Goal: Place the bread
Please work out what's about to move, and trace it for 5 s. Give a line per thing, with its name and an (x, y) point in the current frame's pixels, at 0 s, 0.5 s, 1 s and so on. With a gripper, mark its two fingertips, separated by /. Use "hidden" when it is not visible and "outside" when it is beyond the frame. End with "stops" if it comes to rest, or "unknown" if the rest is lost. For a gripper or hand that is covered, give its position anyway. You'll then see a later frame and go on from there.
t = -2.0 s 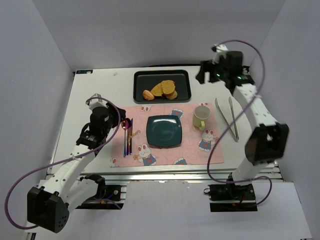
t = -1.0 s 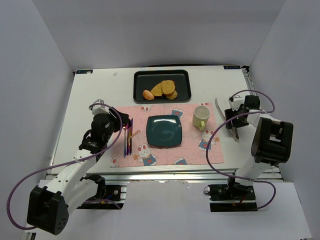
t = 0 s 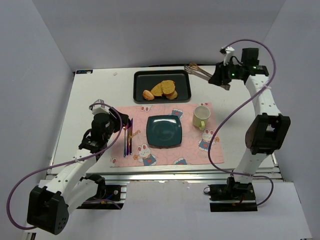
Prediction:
metal tongs: (206, 76) (186, 85) (188, 87) (188, 90) (187, 88) (185, 105) (187, 123) (187, 106) (184, 88) (185, 89) (186, 90)
bread slice: (168, 87) (168, 87) (168, 87) (167, 87) (167, 85) (161, 101) (162, 125) stops
robot's right gripper: (207, 82)/(212, 79) (188, 89)/(191, 90) (189, 91)/(193, 92) (188, 95)/(190, 96) (190, 89)/(191, 90) (188, 118)/(189, 119) (190, 128)/(193, 128) (191, 110)/(194, 109) (186, 90)/(189, 89) (186, 94)/(190, 92) (191, 98)/(196, 96)

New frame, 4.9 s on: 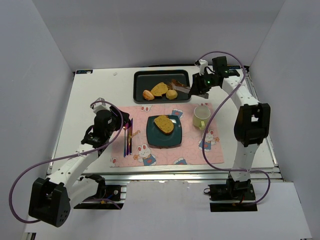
metal tongs: (186, 89) (186, 93) (186, 94) (186, 96) (187, 97) (188, 94) (187, 96) (185, 111) (183, 120) (198, 118) (220, 116)
small round yellow bun: (171, 94) (171, 94) (171, 94) (172, 94) (172, 94) (172, 93) (169, 95) (165, 110) (163, 121) stops
robot's right gripper: (189, 94)/(193, 92) (190, 99)/(195, 96) (189, 100)/(194, 97) (189, 102)/(194, 99) (190, 102)/(194, 99) (191, 98)/(193, 97) (190, 100)/(193, 98) (189, 125)/(190, 123) (187, 126)/(190, 122) (191, 113)/(193, 111) (231, 109)/(233, 109)

